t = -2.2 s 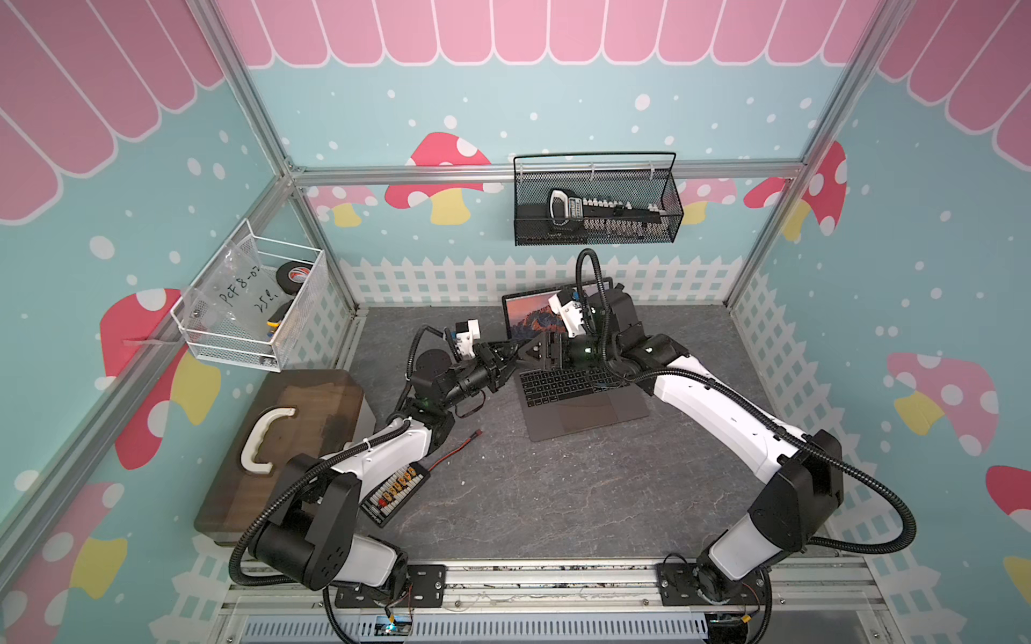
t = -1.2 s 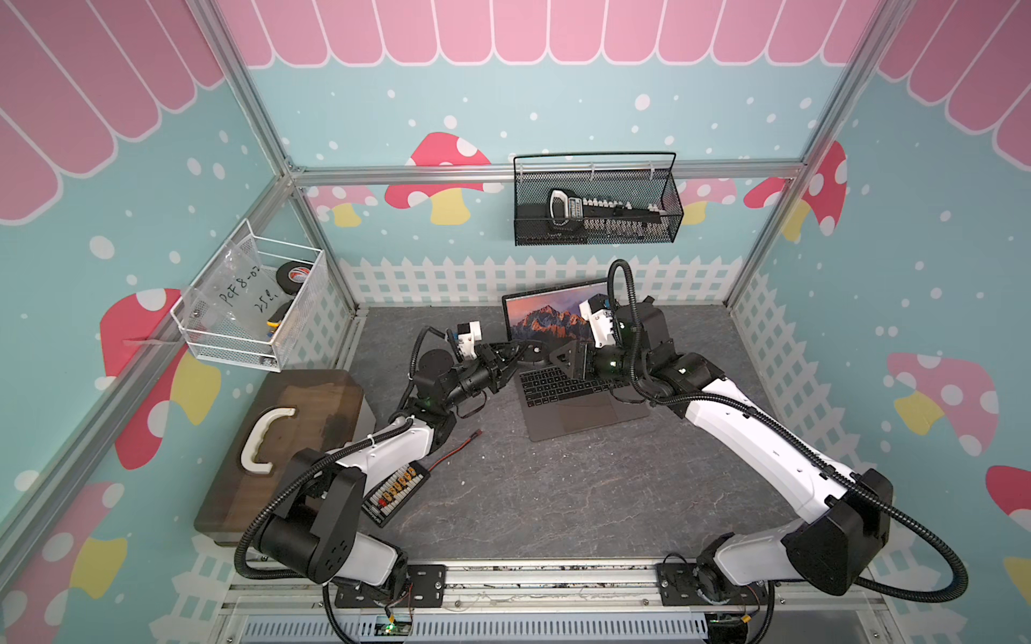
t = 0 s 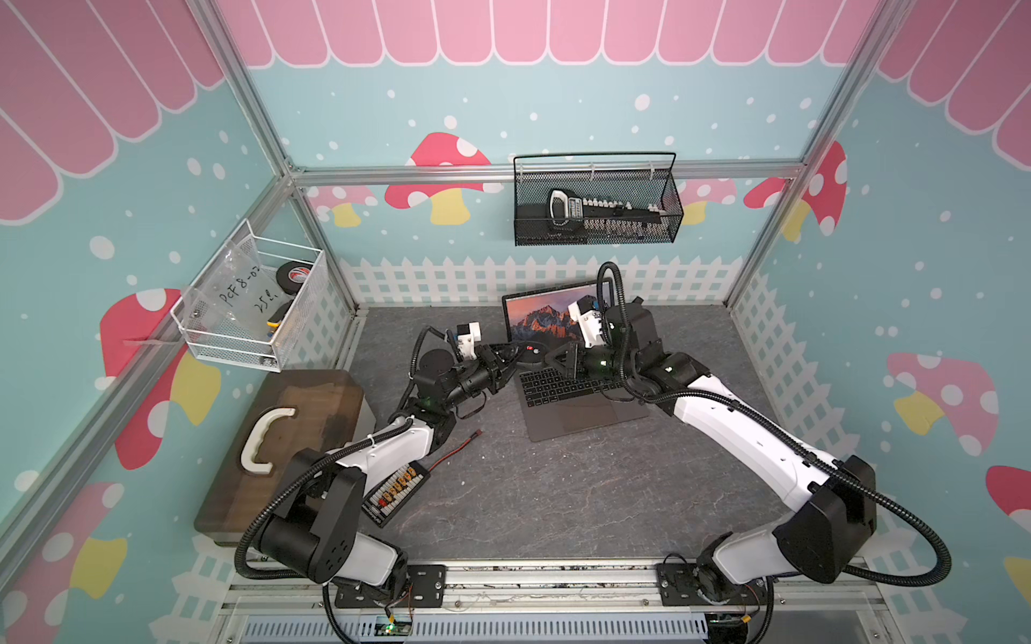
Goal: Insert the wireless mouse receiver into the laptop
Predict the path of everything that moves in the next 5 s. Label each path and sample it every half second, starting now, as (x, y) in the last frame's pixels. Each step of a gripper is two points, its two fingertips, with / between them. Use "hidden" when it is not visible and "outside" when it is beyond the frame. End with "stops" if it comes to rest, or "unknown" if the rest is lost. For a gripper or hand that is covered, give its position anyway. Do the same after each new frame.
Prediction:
robot's left gripper: (527, 351)/(528, 346) (527, 352)/(528, 347) (525, 353)/(526, 348) (528, 356)/(529, 351) (529, 358)/(530, 353) (525, 354)/(526, 350) (525, 354)/(526, 349) (525, 355)/(527, 351) (522, 356)/(524, 351) (527, 394)/(534, 392) (521, 452)/(528, 454)
robot's right gripper: (546, 358)/(547, 358) (554, 352)/(555, 352) (543, 360)/(544, 360) (545, 359)/(563, 362) (531, 363)/(545, 366) (547, 358)/(567, 362) (546, 369)/(553, 371) (555, 360)/(555, 360) (544, 361)/(544, 361) (564, 368)/(594, 376) (629, 389)/(665, 404)

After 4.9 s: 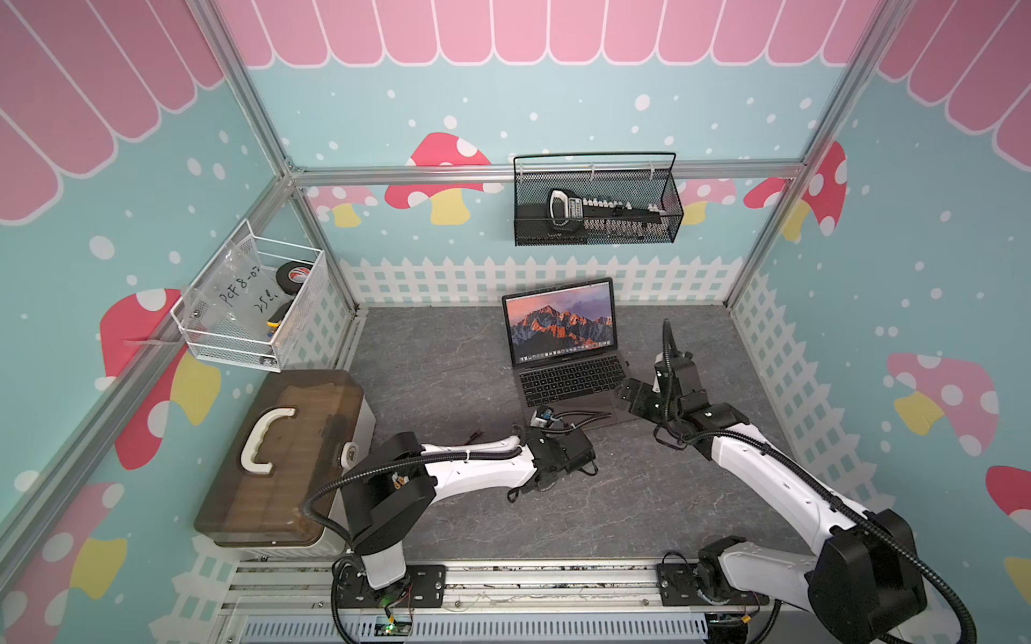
black wireless mouse: hidden hidden hidden hidden hidden (544, 475) (551, 475) (561, 474) (564, 474) (564, 475) (569, 468)
tiny black USB receiver: (619, 391) (623, 395) (622, 388) (615, 365) stops
robot's left gripper: (519, 453)/(527, 456) (525, 449)/(531, 452) (531, 448)/(537, 452) (534, 448)/(543, 454) (548, 452)/(562, 462) (536, 459)/(574, 474) (543, 475)/(581, 479) (539, 472)/(578, 473) (478, 444)/(515, 433) (469, 445)/(502, 427) (469, 435)/(499, 415)
robot's right gripper: (616, 390)/(652, 404) (638, 402)/(671, 412) (617, 402)/(644, 408) (593, 404)/(619, 408) (623, 397)/(653, 408) (640, 415)/(674, 427) (643, 422)/(678, 433) (600, 442)/(633, 442) (561, 473)/(592, 459) (548, 482)/(577, 465) (560, 481)/(580, 469)

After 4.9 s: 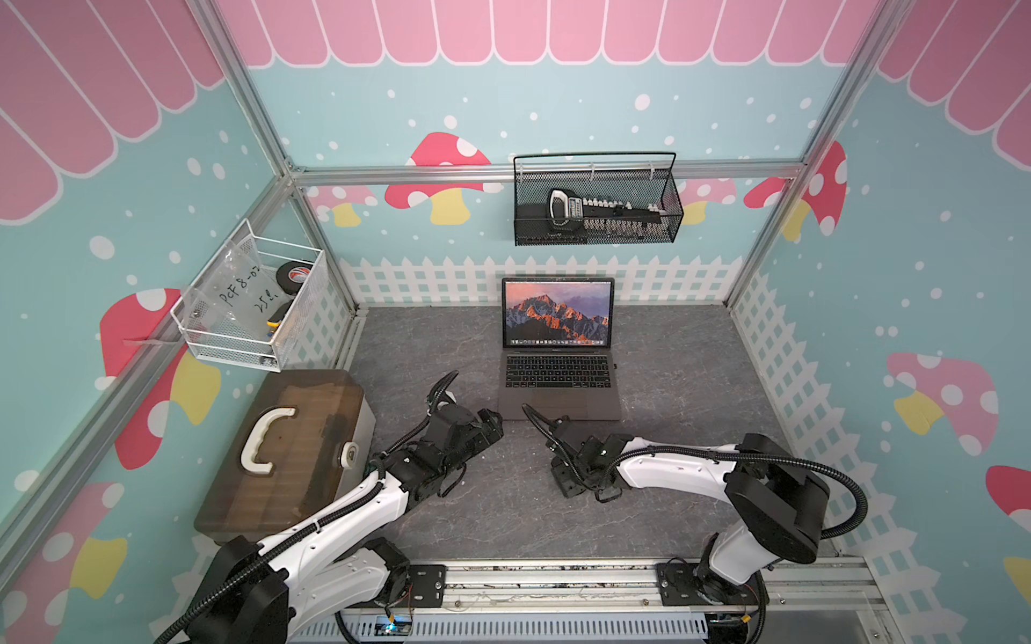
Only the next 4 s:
black wireless mouse: (565, 475) (592, 420) (642, 387) (652, 380) stops
robot's left gripper: (469, 437)/(499, 417) (458, 419)/(487, 396) (425, 404)/(457, 381) (402, 407)/(435, 382) (399, 411)/(434, 386) (373, 413)/(412, 390) (360, 416)/(400, 395) (385, 404)/(423, 395) (388, 392)/(427, 384)
robot's right gripper: (559, 480)/(579, 469) (578, 427)/(599, 422) (633, 383)/(655, 382) (643, 384)/(663, 382) (644, 384)/(664, 382) (641, 385)/(675, 382) (689, 397)/(733, 406) (676, 401)/(718, 407) (658, 399)/(696, 397)

